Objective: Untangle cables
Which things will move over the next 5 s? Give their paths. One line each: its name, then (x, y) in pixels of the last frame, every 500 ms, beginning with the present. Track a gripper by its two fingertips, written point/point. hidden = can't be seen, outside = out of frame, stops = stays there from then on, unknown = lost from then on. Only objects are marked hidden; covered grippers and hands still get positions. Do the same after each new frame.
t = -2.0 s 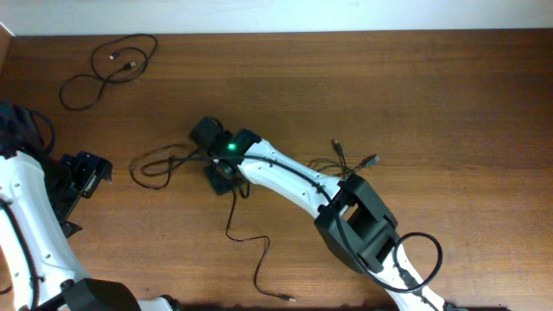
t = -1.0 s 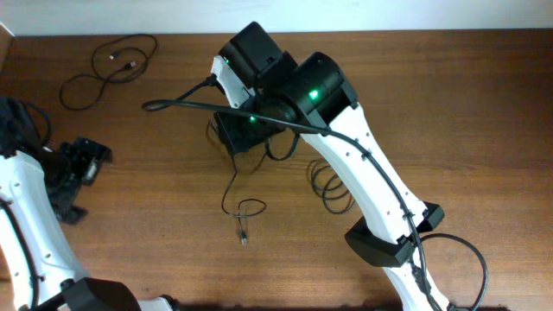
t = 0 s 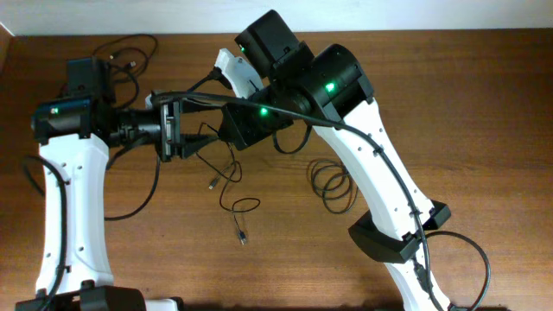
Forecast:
thin black cable: (228, 176) (227, 176) (227, 177) (218, 172) (182, 142) (147, 111) (119, 102) (100, 124) (81, 146) (76, 147) (75, 144)
robot's left gripper: (218, 135)/(218, 106) (224, 131)/(224, 114) (228, 129)/(228, 118) (208, 125)/(208, 125) (126, 0)/(126, 0) (117, 1)/(117, 1) (110, 33)/(110, 33) (56, 79)/(56, 79) (16, 138)/(39, 106) (76, 115)/(90, 102) (67, 133)/(96, 123)
robot's right gripper: (221, 135)/(222, 135) (220, 133)/(220, 133) (221, 132)/(221, 132) (246, 96)/(285, 91) (260, 101)/(299, 91) (265, 105)/(305, 95) (267, 104)/(308, 93) (267, 105)/(308, 93) (268, 109)/(308, 97) (271, 113)/(312, 103) (271, 113)/(312, 103)

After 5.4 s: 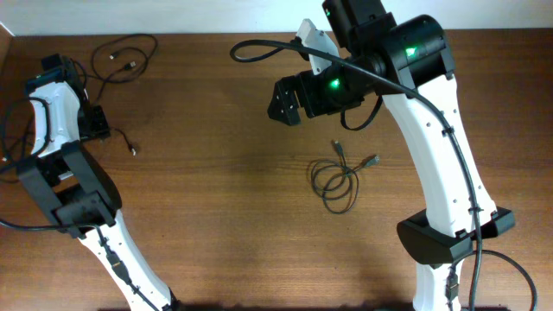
thin black cable: (73, 141) (102, 113) (75, 143) (64, 149) (60, 151) stops
robot's left gripper: (80, 145)/(102, 139) (110, 106)/(110, 106) (72, 117)/(72, 117) (32, 168)/(65, 140) outside (148, 69)/(183, 43) (253, 126)/(297, 122) (290, 160)/(323, 166) (302, 164)/(327, 169) (297, 158)/(313, 161) (308, 163)/(308, 163)
robot's right gripper: (271, 113)/(312, 103) (271, 113)/(312, 103) (271, 113)/(312, 103) (271, 113)/(312, 103) (277, 114)/(318, 103) (363, 114)/(407, 118) (400, 126)/(451, 133) stops

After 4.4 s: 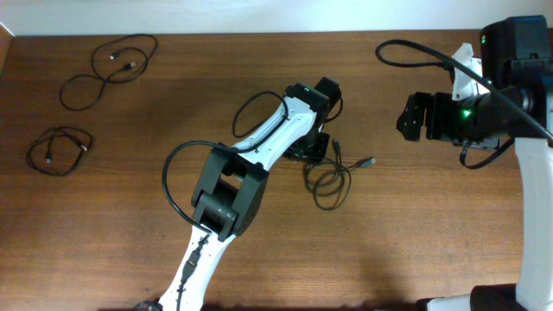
thicker black USB cable: (334, 176) (332, 172) (333, 158) (328, 129) (298, 128) (302, 135) (324, 130) (346, 138) (391, 187) stops
robot's left gripper: (297, 158)/(314, 162) (309, 162)/(309, 162) (313, 144)/(313, 144) (314, 122)/(314, 122) (275, 114)/(275, 114) (267, 124)/(267, 124) (292, 116)/(292, 116) (260, 121)/(260, 121) (193, 114)/(193, 114) (177, 127)/(225, 114) (165, 128)/(214, 116)
robot's right gripper: (399, 125)/(450, 132) (399, 125)/(450, 132) (399, 125)/(450, 132) (399, 125)/(450, 132) (399, 125)/(450, 132) (398, 103)/(448, 110) (322, 129)/(361, 129) (359, 130)/(408, 139) (397, 122)/(445, 137) (373, 135)/(417, 143) (339, 170)/(361, 168)

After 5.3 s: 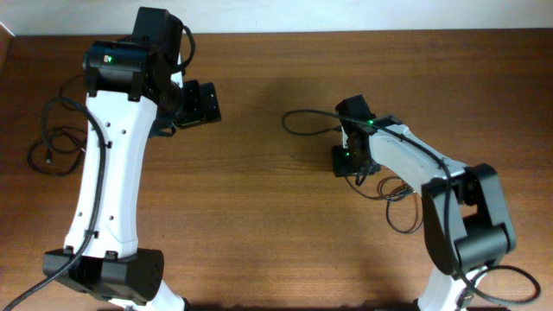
thicker black USB cable: (391, 187) (388, 189) (321, 156) (296, 169) (296, 169) (296, 169) (296, 169) (294, 169) (290, 152) (306, 117) (301, 110)
robot's left gripper: (164, 128)/(213, 116) (164, 128)/(213, 115) (178, 126)/(225, 112) (186, 130)/(231, 116) (224, 158)/(259, 155) (230, 170)/(255, 170) (233, 172)/(250, 173) (231, 173)/(247, 172) (235, 181)/(235, 181) (276, 91)/(276, 91) (294, 82)/(294, 82)
robot's right gripper: (337, 170)/(353, 169) (339, 175)/(339, 175) (319, 105)/(320, 105) (331, 111)/(377, 110) (335, 115)/(383, 115) (335, 115)/(383, 115) (335, 115)/(383, 115) (336, 116)/(384, 116) (336, 119)/(384, 119) (333, 109)/(380, 109) (353, 117)/(403, 118)

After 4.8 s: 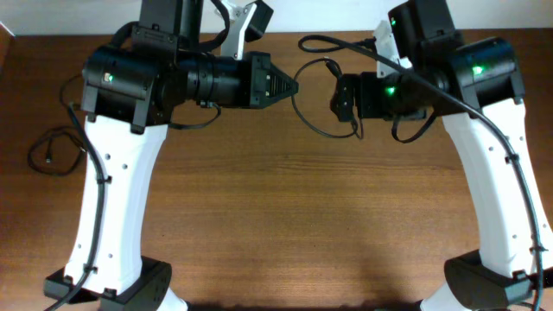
thicker black USB cable: (333, 99) (254, 126) (259, 129) (281, 128) (284, 133) (277, 134) (274, 135) (293, 175) (290, 197) (289, 197) (289, 192)
robot's left gripper: (296, 87)/(296, 87) (204, 86)/(204, 86) (235, 86)/(235, 86) (250, 83)/(250, 83) (250, 85)/(250, 85) (250, 85)/(250, 85) (250, 85)/(250, 85) (198, 103)/(198, 103) (168, 118)/(173, 115) (252, 163)/(285, 148) (284, 198)/(303, 182)
robot's right gripper: (334, 106)/(382, 106) (397, 107)/(445, 118) (357, 104)/(394, 116) (325, 104)/(360, 113) (328, 113)/(369, 120) (312, 127)/(352, 131) (310, 127)/(350, 132) (351, 150)/(393, 159) (367, 142)/(405, 157) (345, 135)/(382, 146) (355, 136)/(394, 146)

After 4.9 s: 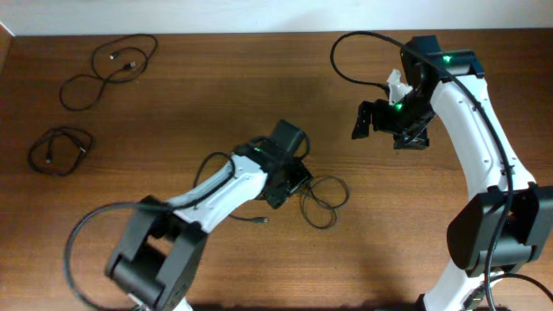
thicker black USB cable: (289, 197) (289, 171) (281, 150) (255, 137) (248, 133) (226, 137) (216, 146) (214, 153) (226, 151) (253, 144) (281, 136)
robot's left gripper: (284, 196)/(305, 180) (287, 185)/(287, 185) (286, 110)/(286, 110) (241, 101)/(241, 101) (240, 92)/(240, 92) (194, 91)/(194, 91) (180, 116)/(180, 116) (181, 110)/(181, 110) (184, 110)/(184, 110) (196, 114)/(196, 114) (200, 127)/(200, 127)
robot's right gripper: (354, 136)/(393, 146) (356, 137)/(395, 146) (322, 140)/(357, 150) (310, 142)/(332, 156) (280, 149)/(312, 158) (318, 145)/(360, 151) (316, 134)/(352, 146) (249, 172)/(281, 166) (258, 157)/(301, 153) (324, 133)/(367, 137) (374, 126)/(411, 147)

